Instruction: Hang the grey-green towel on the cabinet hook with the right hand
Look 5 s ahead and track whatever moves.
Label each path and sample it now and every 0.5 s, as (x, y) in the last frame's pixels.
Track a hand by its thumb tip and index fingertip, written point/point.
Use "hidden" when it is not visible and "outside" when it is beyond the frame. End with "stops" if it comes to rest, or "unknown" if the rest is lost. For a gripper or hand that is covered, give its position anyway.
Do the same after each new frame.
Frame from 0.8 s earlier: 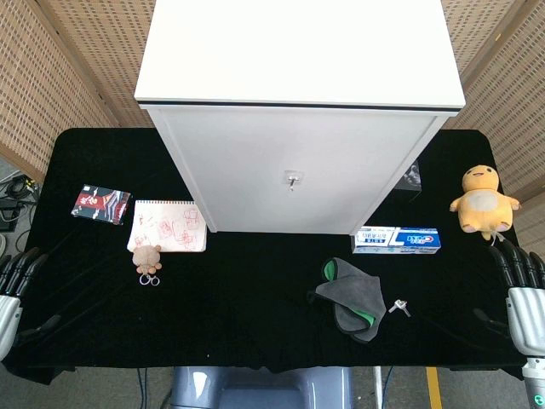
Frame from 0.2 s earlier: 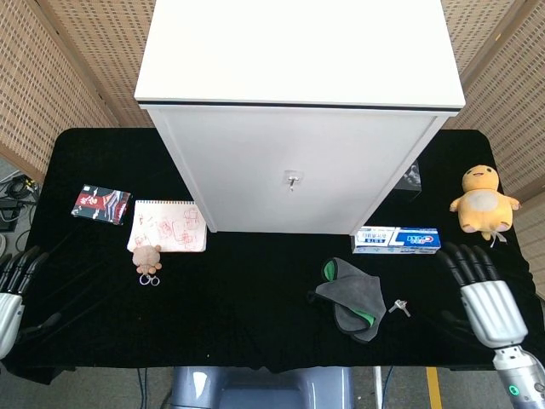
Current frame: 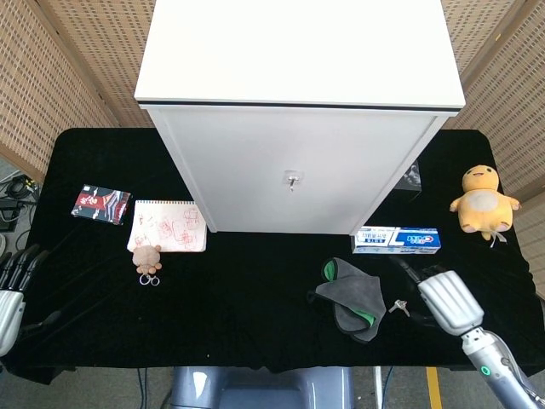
grey-green towel: (350, 298) (350, 298) (350, 298) (350, 298) (352, 298) (351, 299) (346, 296) (333, 270) (321, 260) (308, 259) (307, 253)
right robot hand: (410, 314)/(392, 257) (369, 312)/(346, 268) (347, 310)/(324, 277) (334, 302)/(322, 283) (334, 294)/(328, 285) (332, 283)/(328, 276) (330, 267)/(327, 262) (327, 241)/(323, 235) (324, 228)/(318, 222) (320, 222)/(312, 213) (318, 215)/(309, 204)

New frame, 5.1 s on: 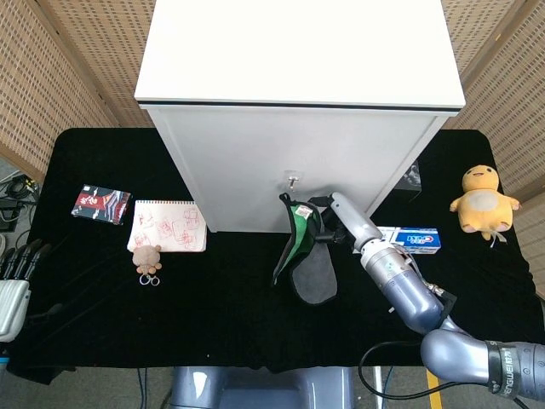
grey-green towel: (307, 251) (308, 245) (315, 247) (314, 248) (317, 246) (317, 246) (314, 242) (313, 241) (311, 240) (308, 237) (308, 236)
right robot hand: (318, 213)/(308, 202) (322, 206)/(313, 196) (327, 209)/(318, 199) (328, 209)/(319, 199) (330, 207)/(323, 197) (330, 210)/(322, 199) (325, 219)/(320, 199) (313, 246)/(319, 207) (332, 249)/(331, 214) (361, 268)/(353, 233) (421, 271)/(400, 234)

